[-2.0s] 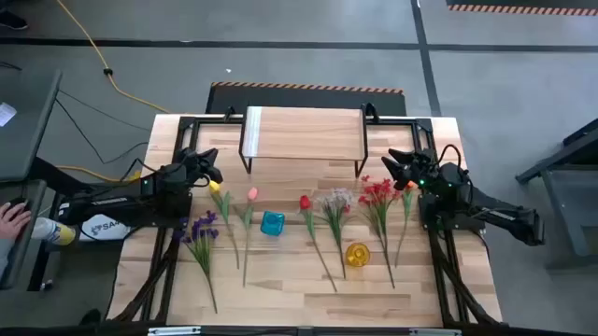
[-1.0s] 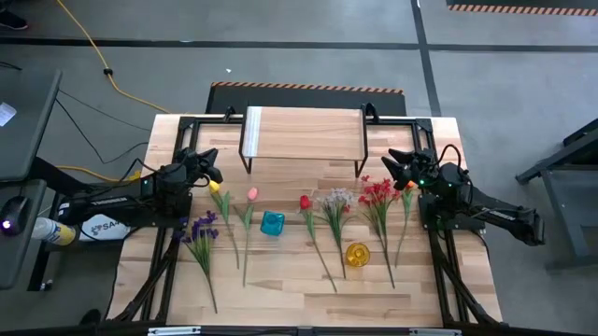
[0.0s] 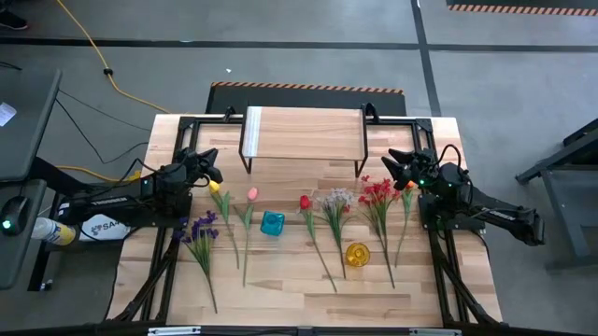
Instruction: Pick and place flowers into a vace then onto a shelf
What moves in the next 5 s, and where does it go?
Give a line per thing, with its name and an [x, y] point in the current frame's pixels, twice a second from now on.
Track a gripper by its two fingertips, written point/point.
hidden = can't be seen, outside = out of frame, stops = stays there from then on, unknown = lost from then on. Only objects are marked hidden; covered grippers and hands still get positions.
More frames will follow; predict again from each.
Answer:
robot's left gripper: [216, 149]/[218, 150] [216, 149]/[218, 150] [216, 149]/[218, 150] [216, 149]/[218, 150] [224, 146]/[225, 147] [204, 136]/[204, 139] [213, 135]/[213, 138] [227, 160]/[228, 161] [228, 160]/[229, 162] [227, 162]/[228, 163] [215, 172]/[216, 173]
robot's right gripper: [382, 157]/[388, 149] [382, 157]/[388, 149] [382, 157]/[388, 149] [384, 155]/[387, 150] [411, 136]/[409, 131] [440, 131]/[434, 123] [462, 136]/[456, 120] [439, 114]/[443, 100] [428, 109]/[434, 96] [439, 98]/[446, 88] [445, 91]/[453, 85]

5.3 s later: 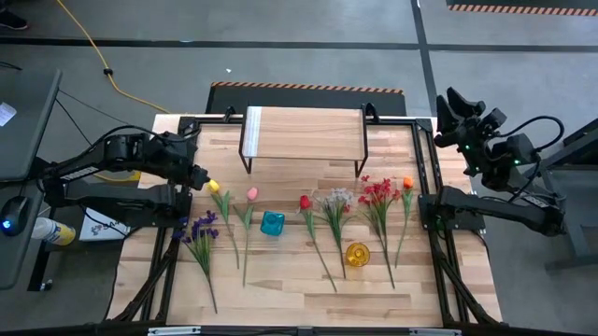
yellow tulip: [224, 215] [224, 215] [224, 215] [224, 215] [224, 215] [224, 215] [224, 215] [225, 215] [225, 215] [224, 210] [221, 198]
robot's left gripper: [208, 180]/[210, 180] [208, 182]/[211, 182] [210, 184]/[213, 185] [216, 188]/[219, 189] [208, 196]/[220, 199] [216, 208]/[227, 207] [217, 209]/[227, 207] [220, 207]/[230, 205] [220, 206]/[225, 205] [229, 197]/[230, 197] [220, 185]/[220, 184]
robot's right gripper: [439, 96]/[448, 87] [431, 100]/[441, 91] [430, 100]/[440, 91] [427, 102]/[439, 92] [428, 100]/[441, 91] [427, 102]/[438, 92] [423, 108]/[433, 96] [421, 114]/[428, 100] [420, 114]/[428, 100] stops

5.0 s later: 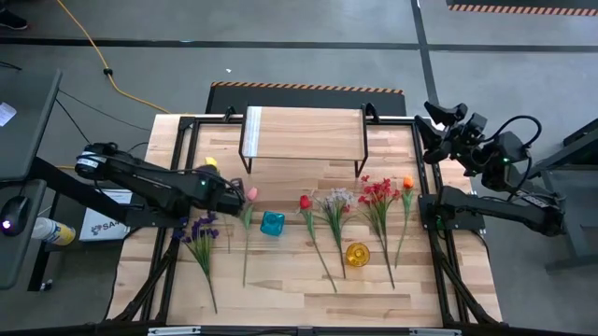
yellow tulip: [221, 198] [232, 159] [236, 158] [238, 166] [244, 170] [253, 170] [262, 171] [266, 175] [269, 179] [273, 186] [278, 194]
robot's left gripper: [220, 185]/[220, 184] [233, 145]/[234, 145] [260, 150]/[261, 150] [245, 157]/[246, 157] [251, 177]/[252, 178] [261, 180]/[261, 181] [267, 167]/[268, 167] [270, 170]/[271, 170] [274, 174]/[275, 174] [279, 180]/[280, 180] [282, 189]/[286, 191]
robot's right gripper: [416, 116]/[424, 102] [415, 117]/[424, 102] [416, 114]/[427, 100] [422, 107]/[433, 95] [425, 106]/[435, 94] [424, 106]/[434, 95] [422, 108]/[433, 95] [420, 110]/[431, 97] [417, 116]/[426, 101] stops

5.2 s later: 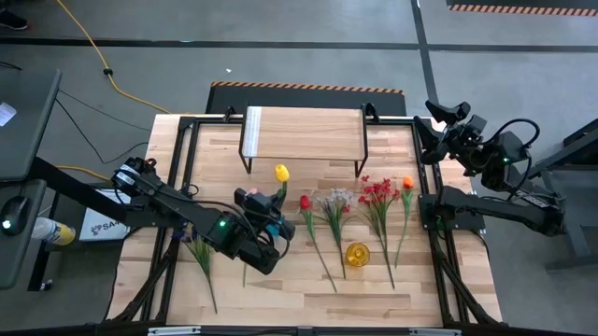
yellow tulip: [279, 197] [281, 206] [284, 208] [284, 201] stops
robot's left gripper: [284, 193]/[287, 195] [284, 206]/[289, 209] [279, 213]/[289, 222] [272, 229]/[281, 237] [247, 247]/[256, 254] [243, 248]/[252, 251] [245, 251]/[254, 252] [244, 253]/[253, 254] [243, 250]/[250, 250] [247, 249]/[248, 249] [244, 245]/[245, 245]
robot's right gripper: [415, 117]/[425, 101] [415, 117]/[425, 101] [415, 117]/[425, 101] [415, 117]/[425, 101] [415, 117]/[425, 101] [415, 117]/[425, 101] [415, 118]/[424, 102] [413, 125]/[420, 107] stops

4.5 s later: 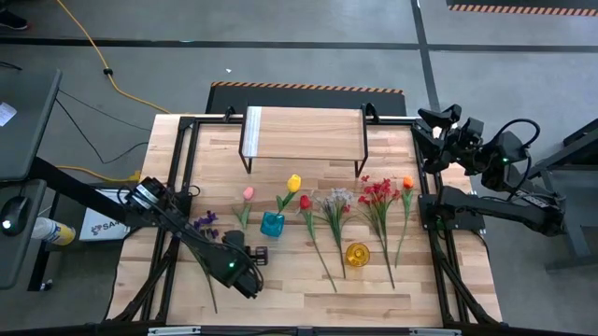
pink tulip: [244, 228] [245, 221] [250, 212] [263, 196] [268, 176] [270, 176] [270, 177] [265, 172] [265, 173] [270, 178] [270, 178]
robot's left gripper: [247, 249]/[248, 249] [244, 245]/[245, 245] [247, 244]/[248, 244] [263, 231]/[264, 231] [266, 210]/[267, 210] [269, 200]/[269, 201] [270, 198]/[270, 199] [270, 196]/[271, 196] [271, 198]/[272, 199] [273, 202]/[274, 203] [271, 208]/[277, 211]

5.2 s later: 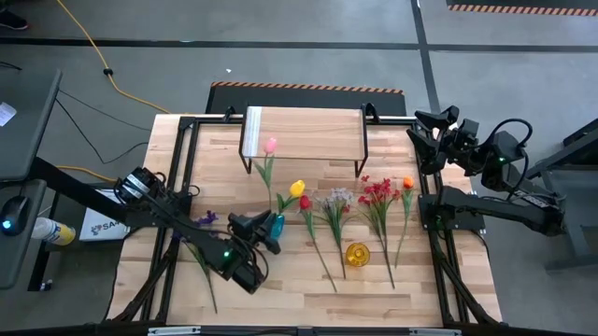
robot's left gripper: [271, 211]/[277, 214] [268, 206]/[272, 209] [267, 201]/[270, 202] [266, 200]/[272, 203] [264, 198]/[273, 203] [263, 189]/[272, 193] [264, 193]/[273, 197] [267, 191]/[276, 195] [268, 187]/[277, 191] [271, 196]/[271, 196] [272, 198]/[272, 198]

